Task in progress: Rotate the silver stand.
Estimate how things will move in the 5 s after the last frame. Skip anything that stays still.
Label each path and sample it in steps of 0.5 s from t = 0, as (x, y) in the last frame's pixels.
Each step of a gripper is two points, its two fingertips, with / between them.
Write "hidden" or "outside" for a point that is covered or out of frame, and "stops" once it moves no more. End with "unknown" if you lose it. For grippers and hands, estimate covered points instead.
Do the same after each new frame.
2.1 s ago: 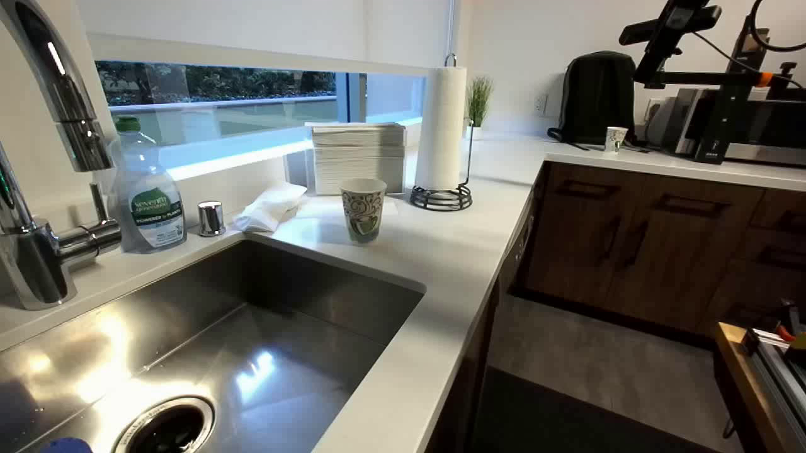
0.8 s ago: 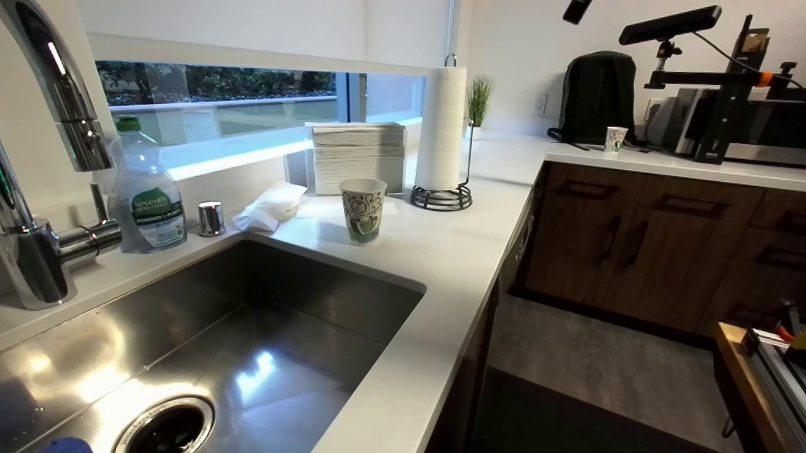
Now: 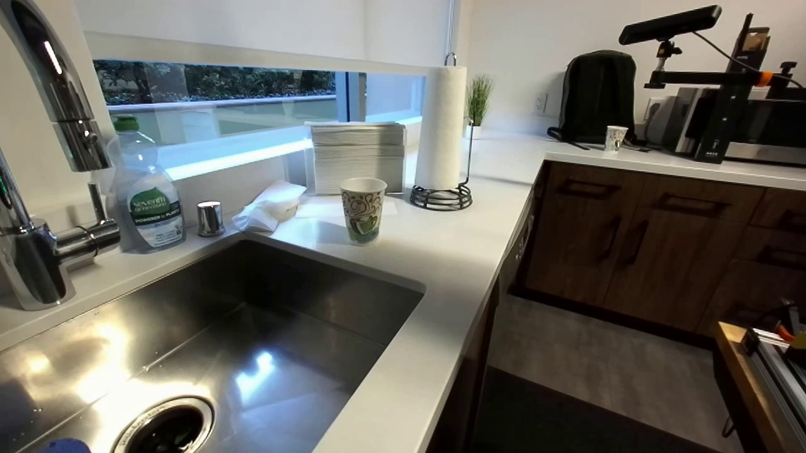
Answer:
gripper: outside outside (455, 15)/(425, 6) (458, 34)/(427, 29) (458, 49)/(432, 48) (454, 56)/(443, 56) (460, 61)/(450, 62) (458, 61)/(452, 61) (456, 61)/(448, 62) (454, 63)/(452, 63) (462, 58)/(462, 58)

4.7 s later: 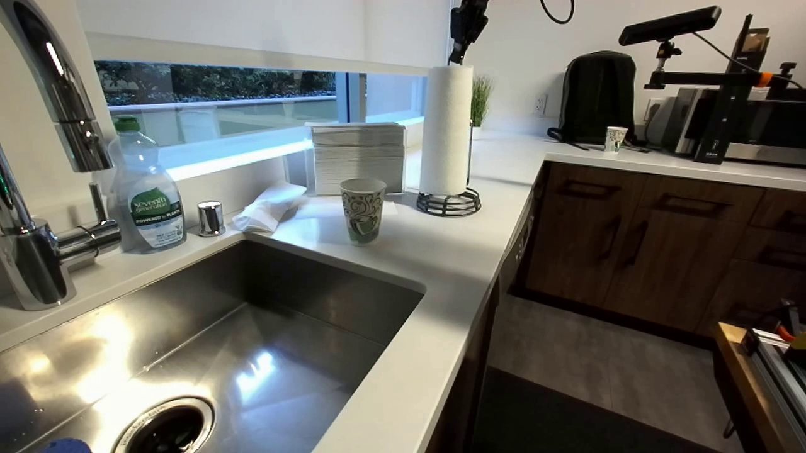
wire stand with paper towel roll: (447, 140) (452, 126) (443, 129) (434, 134) (424, 140) (434, 141) (440, 143) stops
gripper: (456, 63)/(455, 63) (461, 48)/(460, 49) (451, 44)/(452, 44) (445, 54)/(446, 54) (436, 59)/(438, 59) (443, 57)/(446, 58) (445, 60)/(447, 60) (435, 48)/(450, 50) (440, 18)/(465, 17) (447, 8)/(469, 4) (477, 5)/outside

